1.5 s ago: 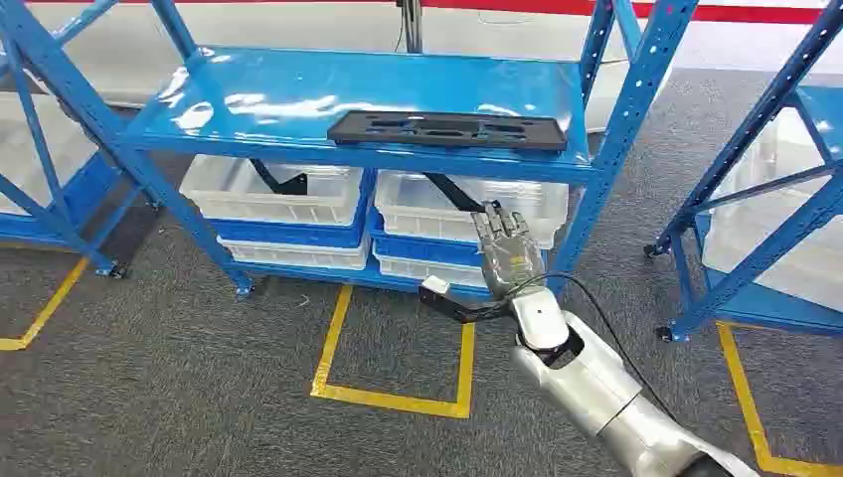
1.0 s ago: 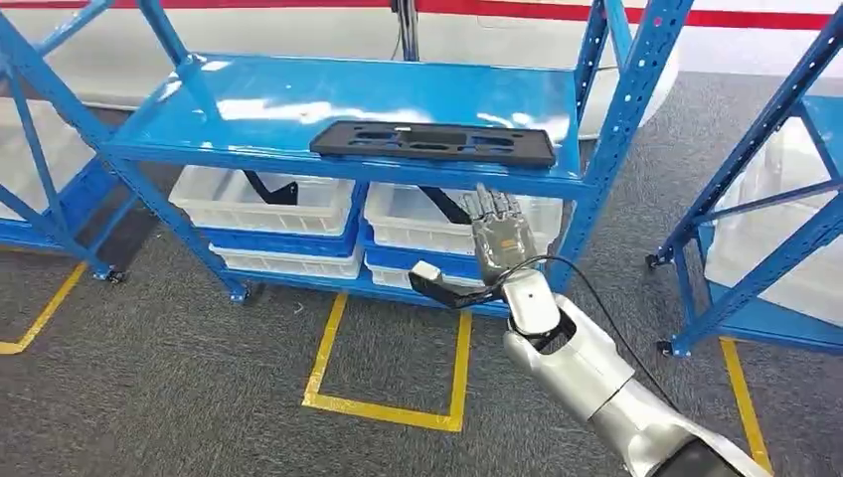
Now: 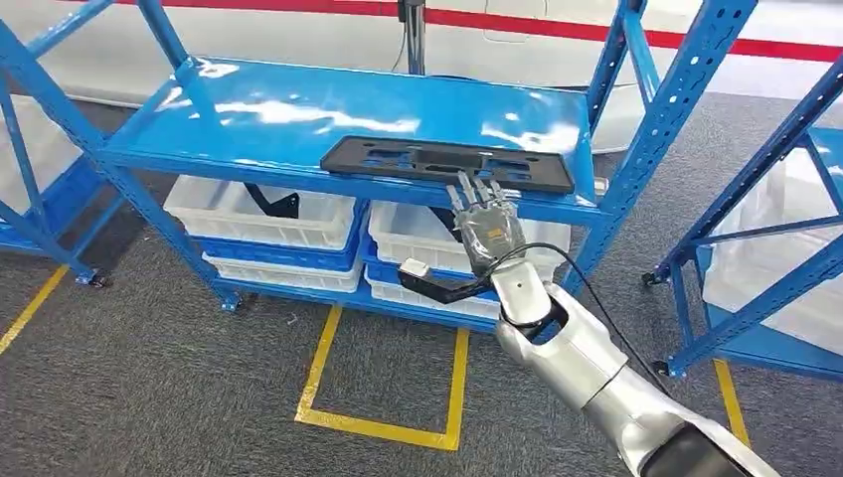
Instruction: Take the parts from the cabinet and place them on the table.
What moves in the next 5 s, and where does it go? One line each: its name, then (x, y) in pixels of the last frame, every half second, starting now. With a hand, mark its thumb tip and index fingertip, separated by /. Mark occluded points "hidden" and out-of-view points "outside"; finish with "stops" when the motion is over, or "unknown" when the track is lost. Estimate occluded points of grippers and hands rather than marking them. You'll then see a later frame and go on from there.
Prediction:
black license plate holder: (448, 163) (462, 178) (476, 192) (479, 206) (483, 222) (473, 231) (475, 237) (479, 244) (481, 246) (491, 244) (511, 237)
right robot hand: (460, 220)/(449, 187) (464, 222)/(454, 188) (469, 224)/(460, 190) (489, 226)/(483, 191) (505, 231)/(501, 199) (505, 240)/(498, 208) (493, 252)/(479, 225) (487, 259)/(471, 234) (487, 261)/(470, 236) (492, 261)/(477, 236) (501, 256)/(489, 234)

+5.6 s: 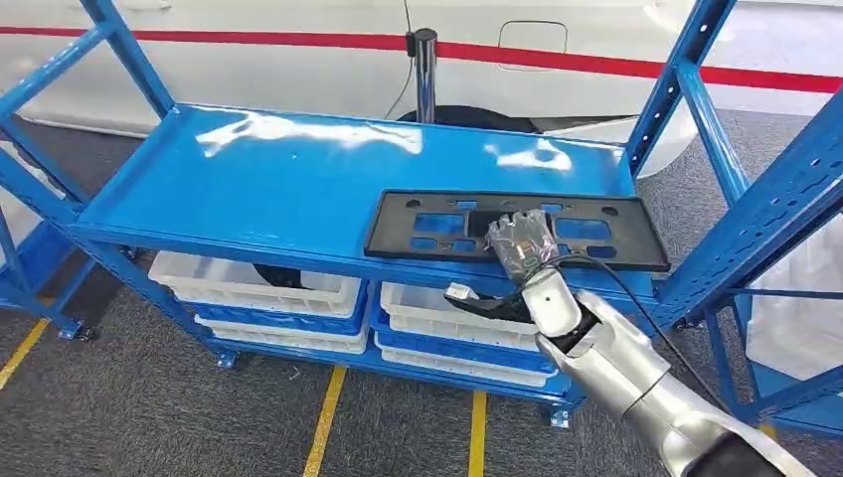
black license plate holder: (515, 229) (522, 194) (524, 174) (518, 181) (506, 191) (492, 203) (484, 210) (482, 214) (495, 206) (516, 209) (526, 212)
right robot hand: (502, 250)/(490, 228) (507, 220)/(494, 196) (511, 200)/(499, 174) (508, 207)/(496, 181) (501, 217)/(489, 191) (491, 230)/(478, 203) (482, 236)/(469, 211) (480, 239)/(467, 214) (492, 231)/(479, 205) (510, 233)/(497, 206) (518, 236)/(505, 208)

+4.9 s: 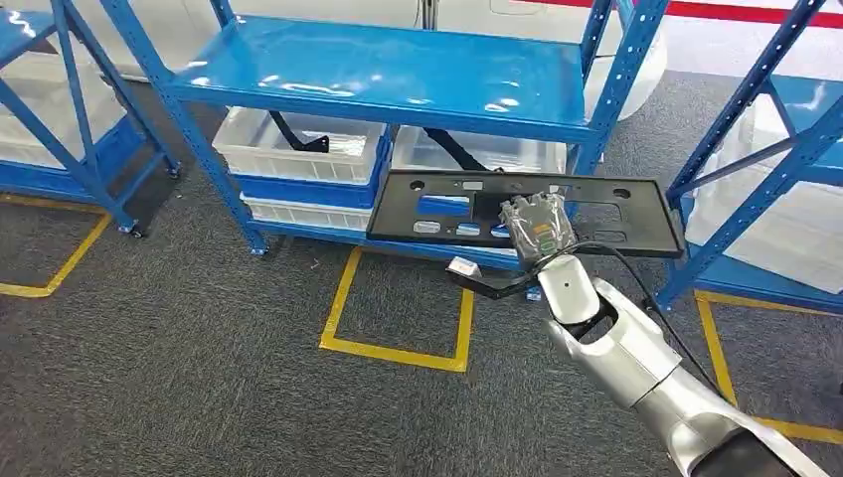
black license plate holder: (524, 212) (532, 213) (536, 217) (543, 217) (537, 217) (547, 220) (542, 219) (542, 220) (544, 219) (547, 216) (550, 214)
right robot hand: (516, 236)/(503, 208) (524, 237)/(511, 209) (527, 241)/(514, 213) (532, 241)/(519, 213) (528, 241)/(515, 213) (536, 244)/(523, 216) (532, 243)/(518, 215) (531, 243)/(518, 216) (533, 241)/(520, 214) (536, 239)/(524, 211) (539, 236)/(528, 207)

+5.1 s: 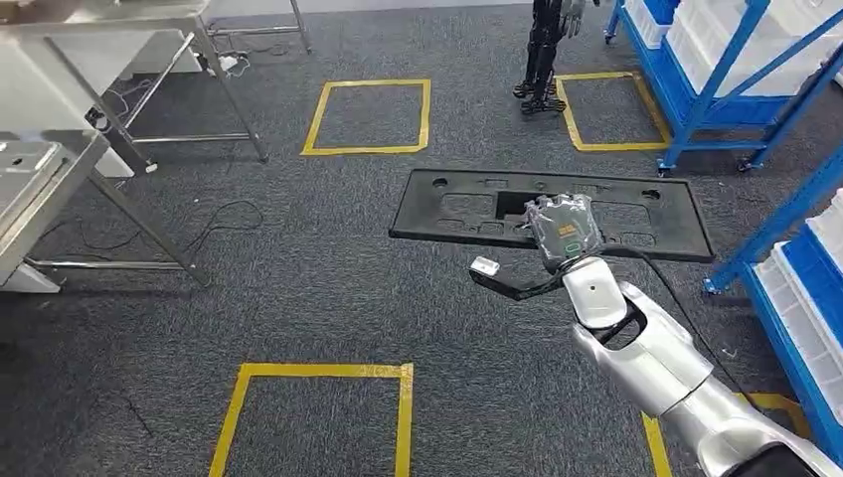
black license plate holder: (551, 213) (551, 215) (554, 217) (558, 220) (561, 217) (562, 215) (566, 217) (564, 219) (568, 216) (574, 210) (584, 208)
right robot hand: (540, 236)/(528, 207) (541, 237)/(528, 208) (543, 239)/(530, 210) (546, 242)/(533, 213) (549, 240)/(536, 211) (550, 238)/(537, 209) (553, 240)/(540, 211) (550, 242)/(537, 213) (554, 238)/(541, 209) (561, 229)/(549, 200) (570, 227)/(559, 198)

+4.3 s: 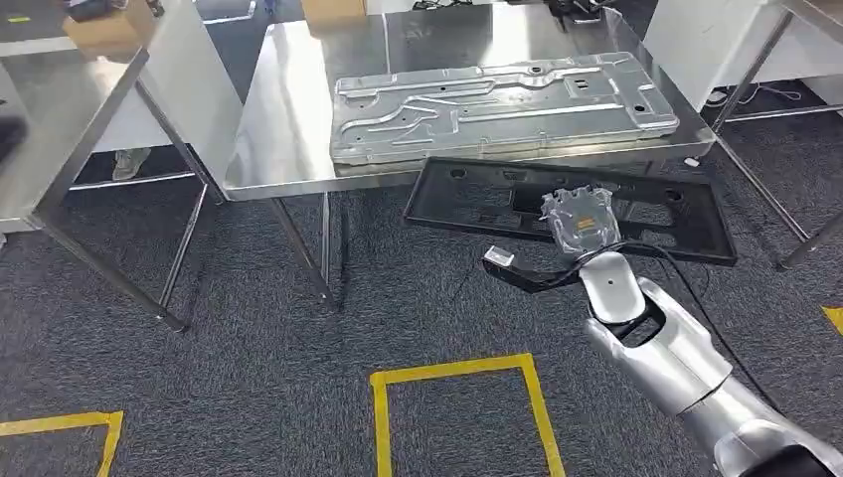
black license plate holder: (570, 211) (580, 208) (589, 206) (597, 204) (600, 204) stops
right robot hand: (557, 231)/(545, 202) (567, 228)/(555, 199) (576, 225)/(565, 196) (584, 223)/(574, 194) (588, 222)/(577, 193) stops

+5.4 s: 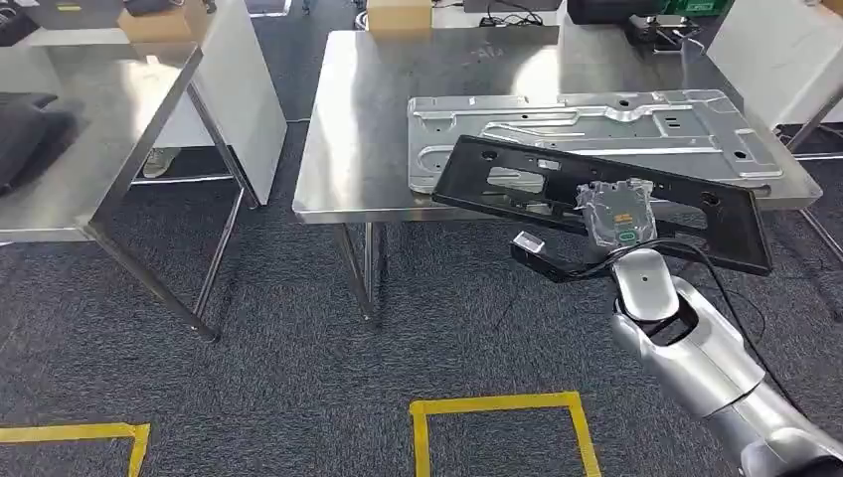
black license plate holder: (603, 204) (605, 205) (606, 206) (609, 206) (613, 207) (607, 209) (616, 208) (616, 213) stops
robot's right hand: (588, 213) (590, 214) (591, 213) (596, 215) (600, 215) (601, 220) (602, 218) (604, 224) stops

